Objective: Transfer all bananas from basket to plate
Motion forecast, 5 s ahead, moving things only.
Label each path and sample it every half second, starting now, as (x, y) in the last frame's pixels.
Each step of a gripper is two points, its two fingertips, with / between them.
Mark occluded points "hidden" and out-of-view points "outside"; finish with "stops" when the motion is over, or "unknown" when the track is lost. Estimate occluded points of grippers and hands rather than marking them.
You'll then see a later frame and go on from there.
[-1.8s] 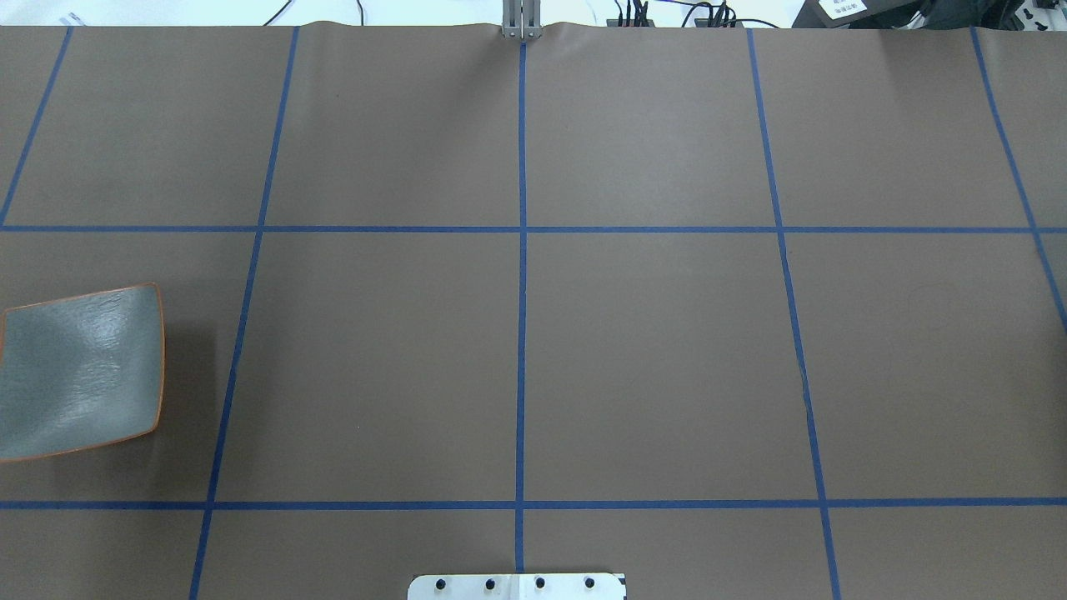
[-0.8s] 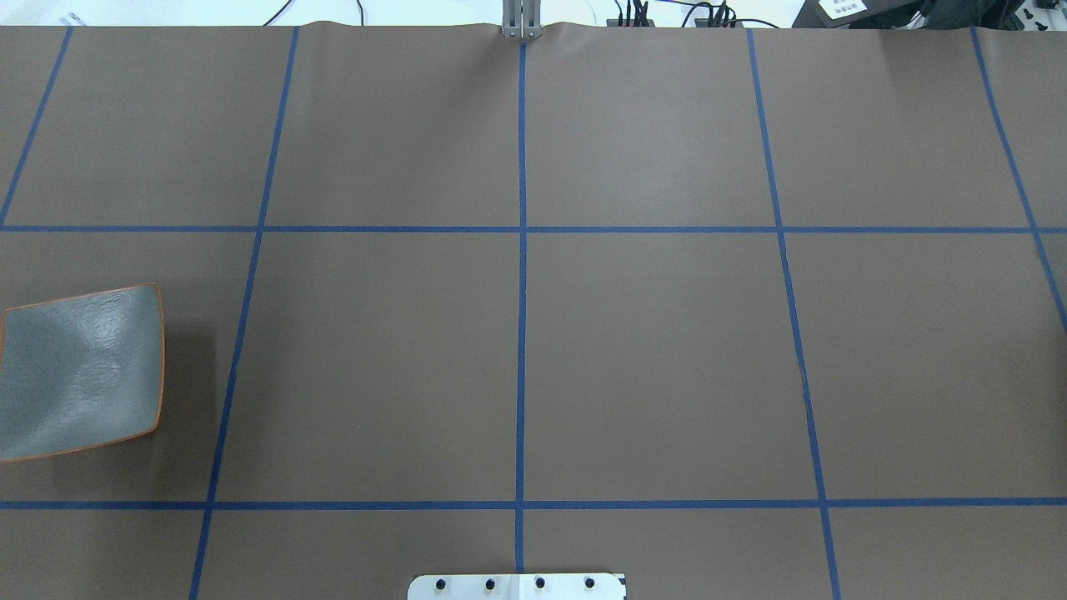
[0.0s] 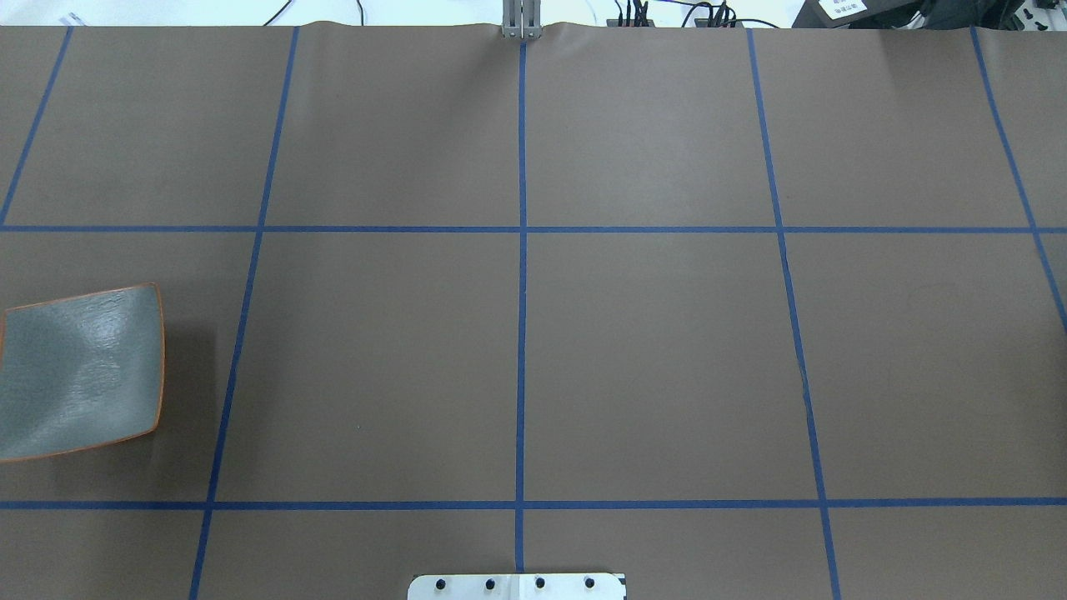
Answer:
yellow banana: hidden hidden hidden hidden hidden (985, 65) (831, 117) (677, 169) (550, 216) (527, 230) (505, 244)
robot's left gripper: outside outside outside outside outside outside outside (14, 118)/(78, 114) (154, 143)/(206, 122) (285, 179)/(333, 157) (382, 177)/(432, 158)
robot's right gripper: outside outside outside outside outside (944, 132)/(972, 125) (753, 185)/(779, 184) (623, 236)/(648, 238) (518, 281)/(545, 282) (471, 298)/(500, 299) (467, 309)/(496, 310)

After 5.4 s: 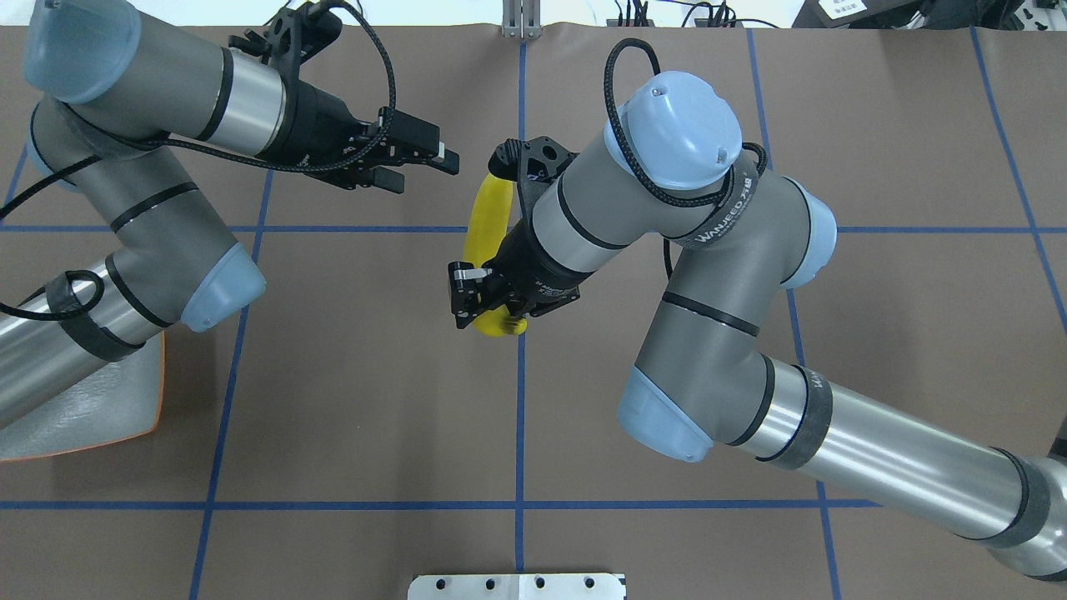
yellow banana: (488, 253) (486, 256) (484, 258) (482, 260) (482, 260) (482, 262) (482, 266) (483, 271) (475, 274) (448, 265) (312, 244)
robot's left gripper: (408, 186)/(458, 169) (432, 211)/(482, 198) (442, 221)/(492, 209) (457, 234)/(503, 224) (473, 250)/(510, 244) (484, 253)/(506, 249) (485, 258)/(508, 252) (485, 261)/(508, 254) (474, 264)/(495, 258) (456, 255)/(477, 248) (313, 238)/(332, 229)
robot's right gripper: (461, 322)/(490, 323) (453, 330)/(482, 330) (453, 330)/(483, 331) (453, 333)/(483, 333) (454, 332)/(483, 333) (456, 333)/(485, 333) (447, 328)/(492, 330) (429, 317)/(503, 324) (453, 300)/(528, 312) (527, 238)/(597, 258) (661, 159)/(723, 185)

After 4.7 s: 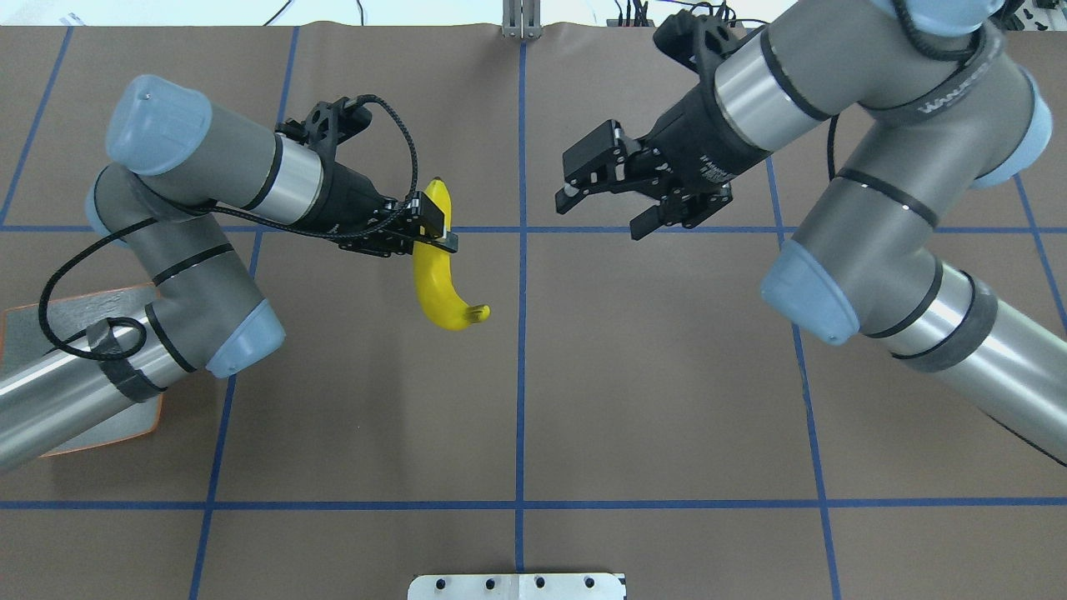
yellow banana: (438, 262) (257, 249) (91, 309) (44, 347) (63, 363) (91, 366) stops
robot's left gripper: (432, 253)/(452, 246) (251, 235)/(270, 226) (99, 297)/(118, 293) (35, 344)/(56, 342) (15, 350)/(54, 347) outside/(43, 329) outside/(16, 292) outside/(20, 239) outside/(24, 235) stops
robot's right gripper: (564, 206)/(632, 230) (696, 158)/(756, 180) (743, 169)/(801, 184) (757, 172)/(815, 182) (776, 164)/(833, 173) (842, 153)/(899, 153) (1006, 164)/(1065, 146) outside outside outside outside

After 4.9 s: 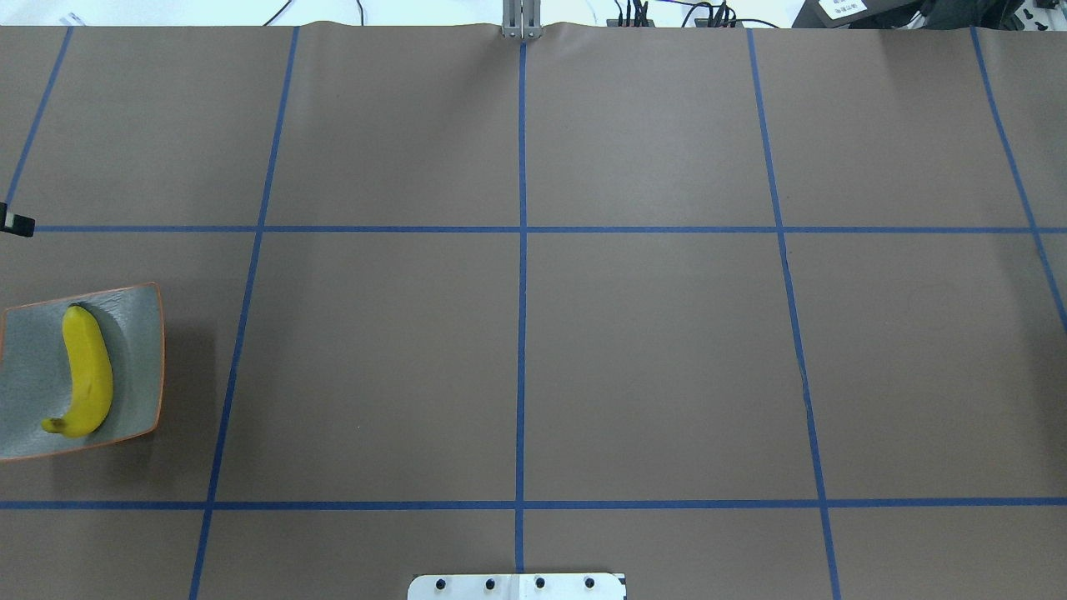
robot's left gripper: outside/(30, 231) outside/(32, 229) outside/(34, 228) outside/(37, 225) outside/(39, 226) outside/(39, 226) outside/(40, 227) outside/(40, 227) outside/(40, 228) outside/(41, 229) (5, 212)/(57, 210)

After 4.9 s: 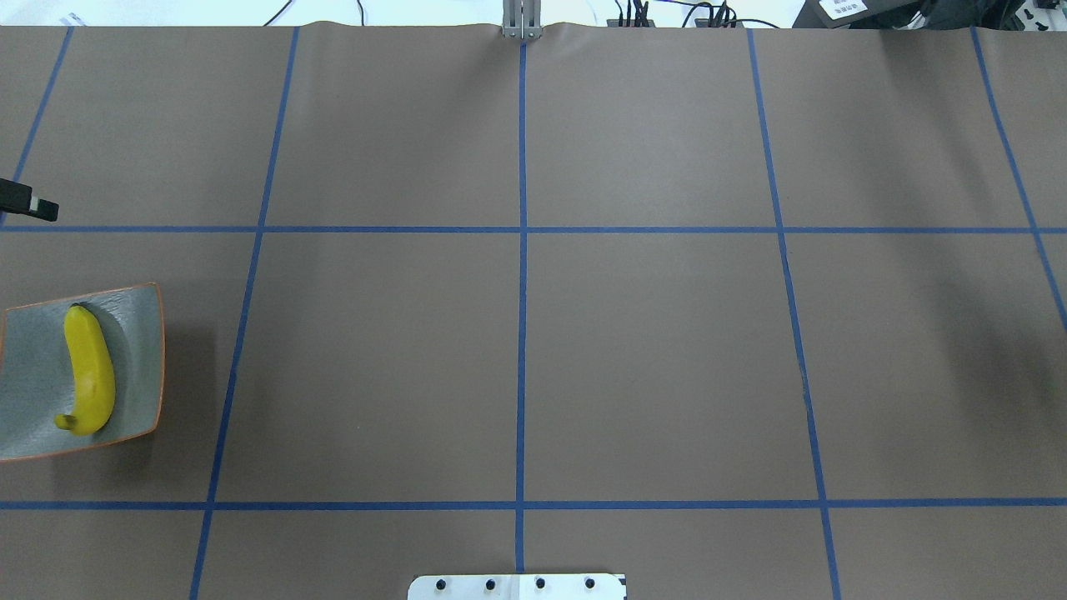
yellow banana: hidden (864, 167) (719, 204) (607, 227) (548, 257) (538, 264) (528, 270) (528, 271) (528, 272) (528, 273) (511, 271)
robot's left gripper: (1, 216)/(53, 215) (62, 164)/(113, 150) (188, 156)/(235, 126) (320, 171)/(367, 127) (400, 207)/(449, 160) (444, 245)/(496, 207) (474, 288)/(528, 265) (493, 307)/(547, 288) (515, 316)/(556, 302) (527, 316)/(550, 308) (518, 317)/(541, 308)
robot's right gripper: outside (866, 112)/(893, 114) (702, 153)/(727, 163) (602, 173)/(627, 188) (551, 198)/(576, 213) (536, 205)/(562, 220) (527, 209)/(554, 224) (523, 212)/(551, 227) (523, 213)/(551, 228) (516, 207)/(560, 232) (519, 183)/(587, 224)

